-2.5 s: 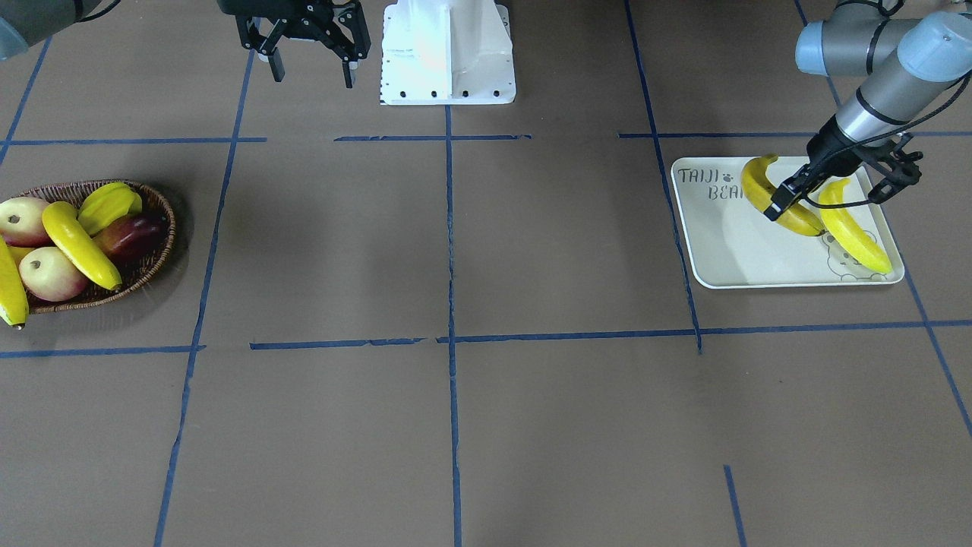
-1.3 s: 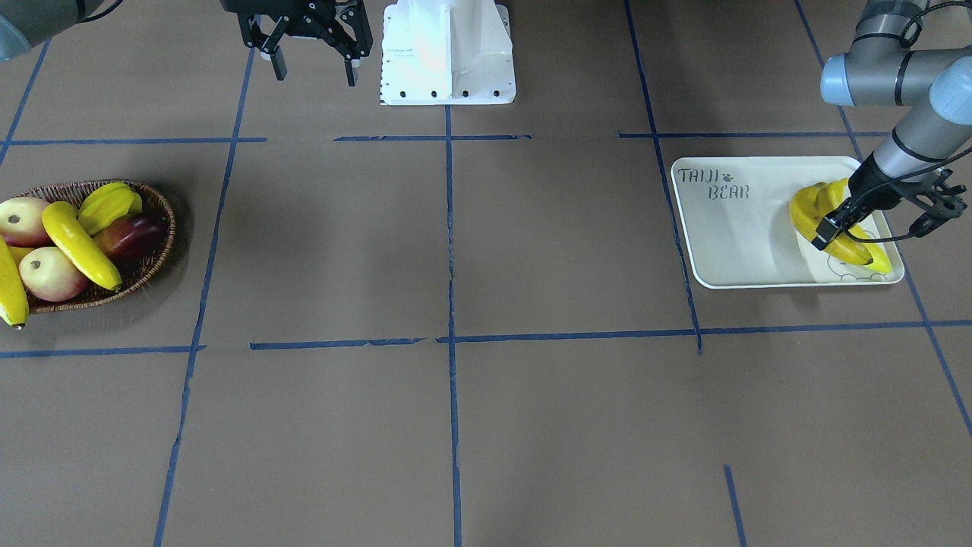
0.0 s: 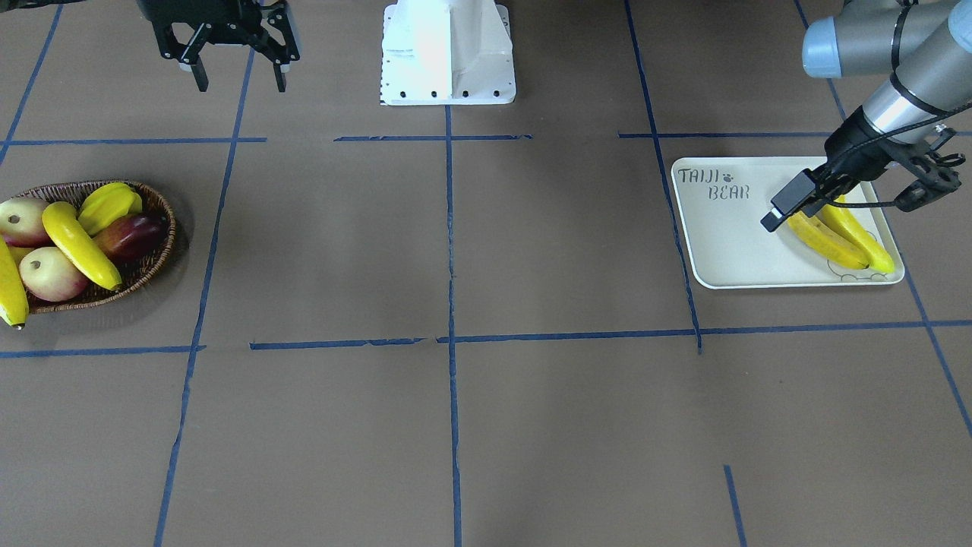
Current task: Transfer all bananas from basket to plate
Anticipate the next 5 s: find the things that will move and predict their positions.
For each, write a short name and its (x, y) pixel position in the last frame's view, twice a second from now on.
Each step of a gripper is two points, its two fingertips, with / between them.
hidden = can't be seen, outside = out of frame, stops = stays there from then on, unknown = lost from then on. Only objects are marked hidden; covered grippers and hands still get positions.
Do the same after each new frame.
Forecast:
robot's left gripper: (803, 214)/(766, 227) (688, 209)/(642, 223) (589, 191)/(540, 200) (578, 187)/(528, 196) stops
robot's right gripper: (282, 90)/(210, 90) (191, 110)/(111, 115) (75, 144)/outside (23, 199)/outside outside outside (1, 230)/outside (17, 233)/outside (12, 239)/outside (10, 233)/outside outside

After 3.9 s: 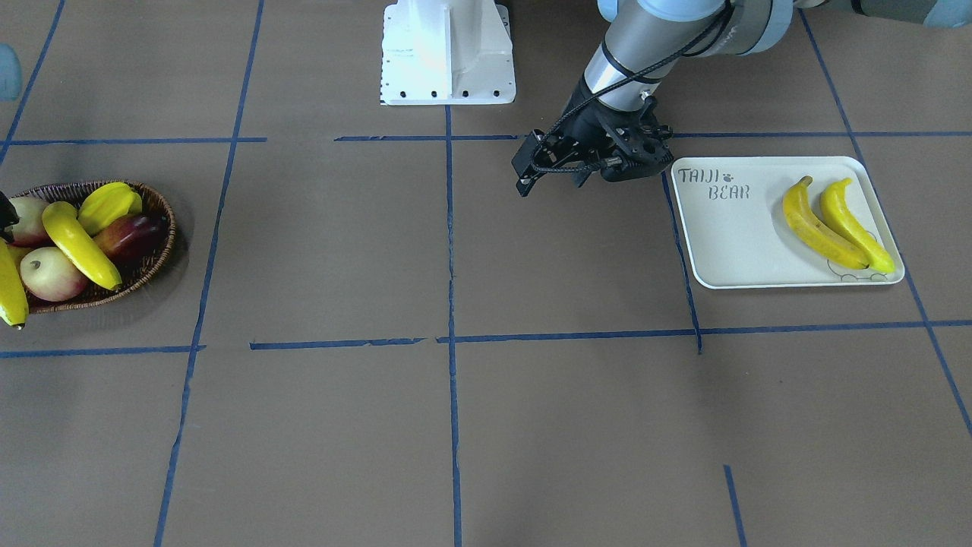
yellow banana: (8, 283) (6, 274) (5, 266) (68, 244) (206, 207) (344, 170) (436, 142) (450, 130) (459, 123) (460, 122) (474, 141)
robot's left gripper: (573, 183)/(523, 190) (574, 183)/(524, 191) (573, 183)/(523, 191) (570, 181)/(520, 188) (546, 176)/(499, 179) (519, 172)/(480, 173) (509, 173)/(472, 176) (500, 169)/(462, 172) (484, 154)/(446, 154) (468, 148)/(444, 150) (463, 146)/(447, 147)
robot's right gripper: (13, 238)/outside (10, 235)/outside outside (52, 202)/(21, 214) (286, 177)/(260, 187) (405, 137)/(381, 146) (453, 106)/(430, 118) (465, 95)/(443, 109) (466, 96)/(443, 110) (466, 96)/(443, 110) (471, 88)/(437, 110)

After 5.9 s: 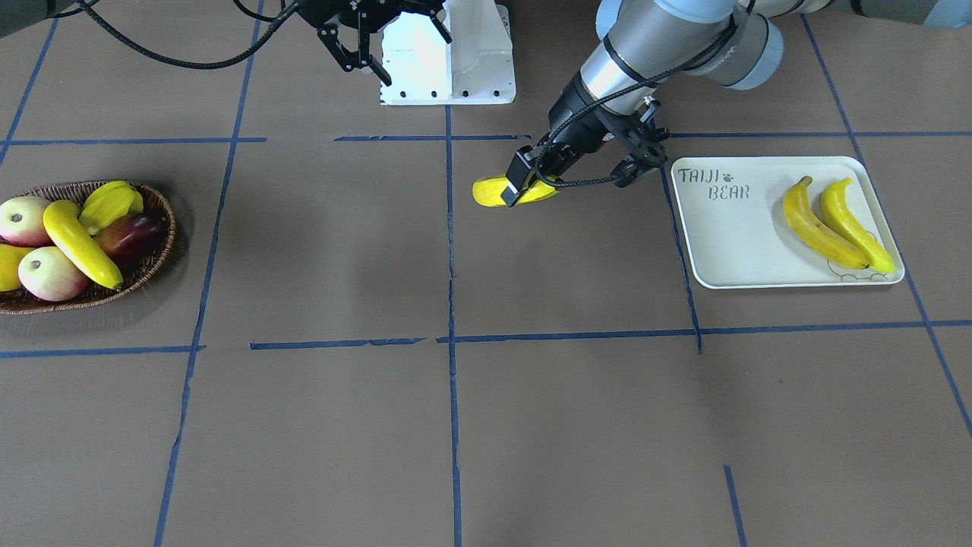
yellow banana: (510, 191) (609, 204) (667, 202) (719, 199) (772, 195) (775, 208) (764, 225) (755, 239) stops
robot's left gripper: (520, 194)/(505, 200) (621, 209)/(607, 217) (695, 204)/(682, 212) (772, 186)/(757, 192) (787, 195)/(772, 202) (793, 202)/(776, 211) (810, 196)/(770, 216) (805, 188)/(763, 204) (772, 194)/(728, 205) (734, 191)/(688, 199) (717, 189)/(671, 198)
robot's right gripper: (449, 42)/(395, 81) (426, 59)/(370, 96) (405, 81)/(348, 113) (400, 94)/(343, 123) (398, 101)/(341, 129) (398, 102)/(341, 130) (392, 107)/(335, 133) (332, 141)/(272, 159) (175, 179)/(108, 190) (98, 194)/(34, 206) (83, 217)/(27, 235)

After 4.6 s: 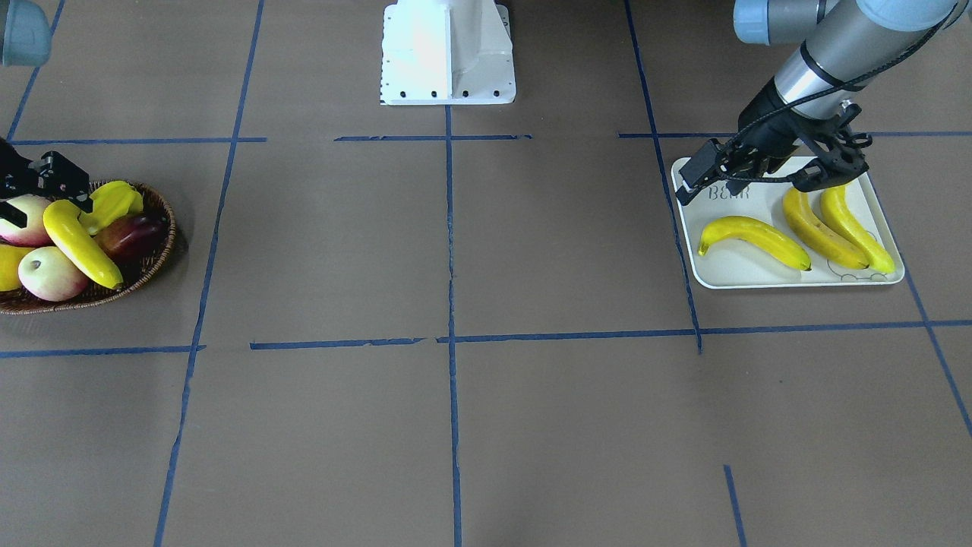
yellow banana: (79, 245) (79, 245) (79, 245) (79, 245) (79, 245) (73, 240) (66, 234) (115, 222) (216, 205) (318, 188) (397, 163)
robot's left gripper: (729, 192)/(682, 200) (713, 188)/(668, 197) (710, 186)/(664, 195) (708, 186)/(663, 194) (707, 186)/(661, 194) (707, 186)/(661, 194) (704, 186)/(658, 194) (702, 185)/(656, 193) (664, 179)/(617, 185) (605, 164)/(563, 165) (552, 156)/(512, 149)
robot's right gripper: (93, 206)/(31, 220) (81, 217)/(29, 235) (78, 219)/(34, 238) (85, 216)/(43, 236) (86, 218)/(47, 236) (88, 219)/(63, 232) (82, 208)/(58, 221) (72, 193)/(47, 209) (164, 181)/(141, 197) (323, 160)/(297, 174) (410, 126)/(384, 140)

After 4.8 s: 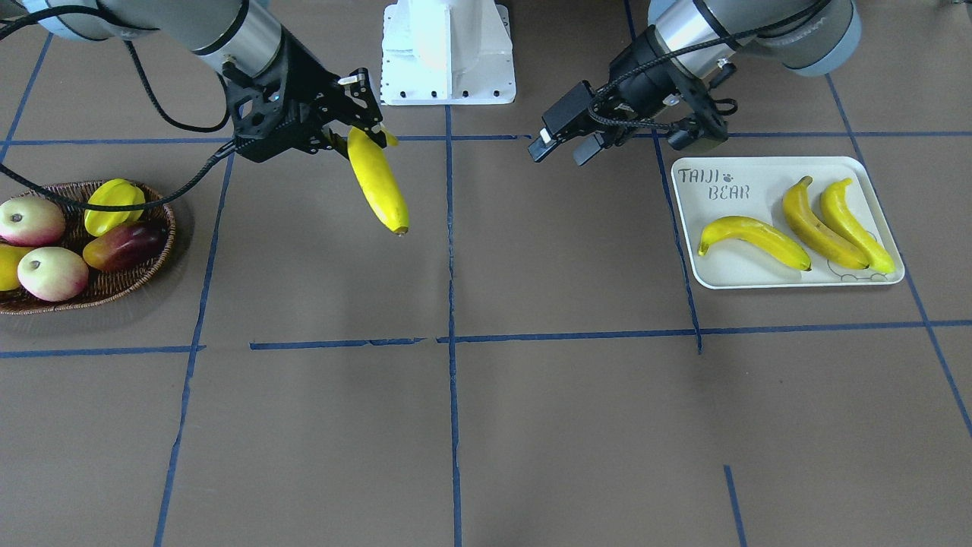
yellow banana: (377, 178) (425, 141) (443, 130) (457, 122) (459, 120) (466, 123) (508, 143) (643, 170) (757, 188) (776, 202) (784, 219)
robot's left gripper: (573, 160)/(533, 155) (530, 152)/(487, 143) (501, 146)/(457, 135) (479, 135)/(436, 125) (462, 136)/(443, 133) (463, 138)/(445, 135) (513, 165)/(495, 166) (658, 202)/(643, 208) (767, 205)/(754, 215) (802, 218)/(791, 230) (817, 211)/(794, 236)
robot's right gripper: (386, 141)/(360, 154) (431, 108)/(405, 123) (453, 90)/(428, 107) (459, 88)/(435, 106) (459, 85)/(435, 102) (463, 66)/(418, 99) (432, 56)/(380, 95) (390, 88)/(336, 120) (359, 112)/(303, 139) (353, 117)/(298, 143) (347, 119)/(291, 144)

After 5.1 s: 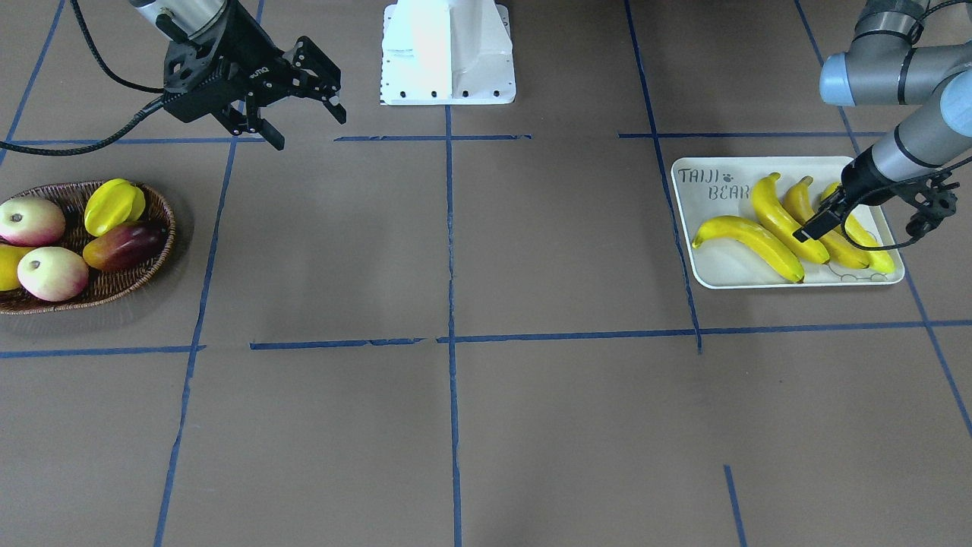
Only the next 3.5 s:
robot's left gripper: (822, 209)/(797, 237) (890, 220)/(853, 237) outside/(928, 222) outside outside stops
robot's right gripper: (342, 121)/(286, 146) (242, 165)/(180, 181) (62, 202)/outside outside outside outside outside outside

